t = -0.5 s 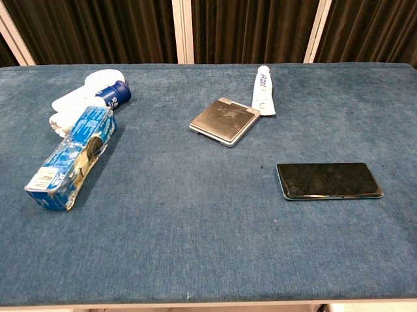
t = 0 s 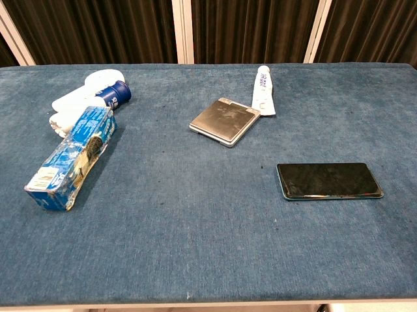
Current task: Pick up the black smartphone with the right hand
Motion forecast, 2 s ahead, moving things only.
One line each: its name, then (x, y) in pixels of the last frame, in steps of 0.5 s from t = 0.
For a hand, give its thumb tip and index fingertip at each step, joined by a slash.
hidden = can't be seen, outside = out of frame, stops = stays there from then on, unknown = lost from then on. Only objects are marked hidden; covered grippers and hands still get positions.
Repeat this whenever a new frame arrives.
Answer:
black smartphone with teal back: (329, 181) (329, 181) (329, 181) (329, 178) (330, 161)
right robot hand: outside (378, 187)/(353, 137) (351, 205)/(326, 161) (346, 197)/(322, 163) (344, 167)/(324, 147)

